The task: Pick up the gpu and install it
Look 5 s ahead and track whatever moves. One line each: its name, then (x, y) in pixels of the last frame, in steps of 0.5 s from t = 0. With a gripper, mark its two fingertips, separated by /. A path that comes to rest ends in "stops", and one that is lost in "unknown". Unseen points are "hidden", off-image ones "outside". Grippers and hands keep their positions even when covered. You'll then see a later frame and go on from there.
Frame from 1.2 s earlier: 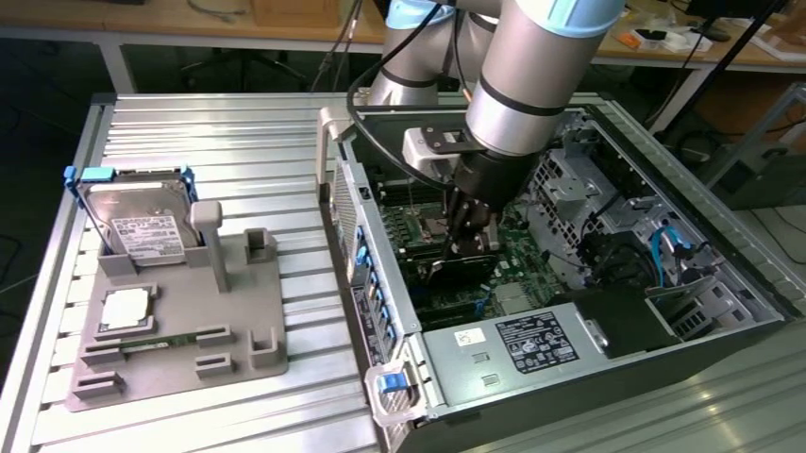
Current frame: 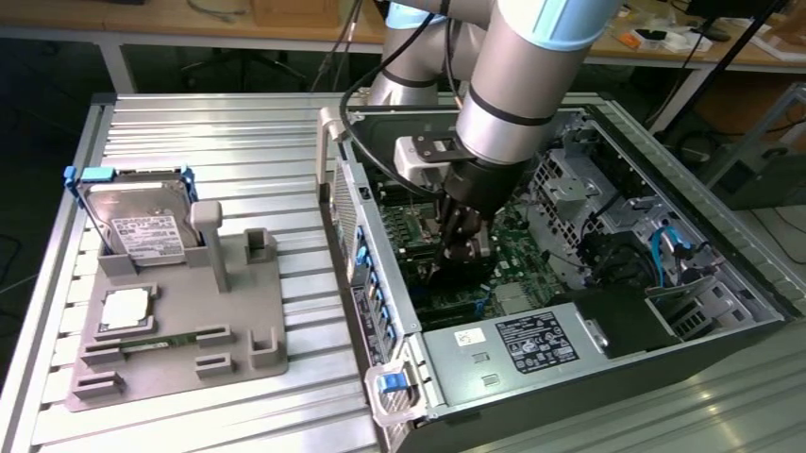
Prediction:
gripper: (442, 259)/(443, 260) (441, 261)/(441, 261) (441, 258)/(441, 258) (437, 258)/(437, 258) (431, 258)/(431, 258) (428, 256)/(428, 256) (425, 255)/(426, 255) (424, 255)/(424, 255) (421, 254)/(421, 254) (416, 253)/(417, 253) (409, 253)/(409, 254)

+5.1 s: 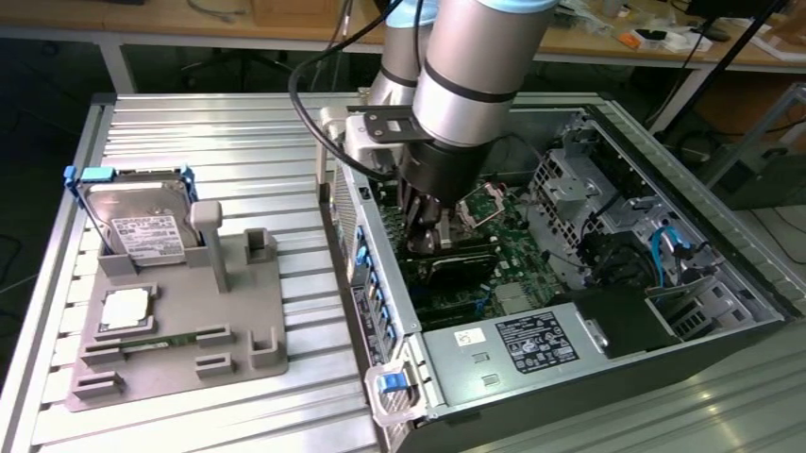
gripper: (407, 253)/(408, 254) (400, 254)/(400, 254) (395, 253)/(395, 254) (390, 254)/(390, 254) stops

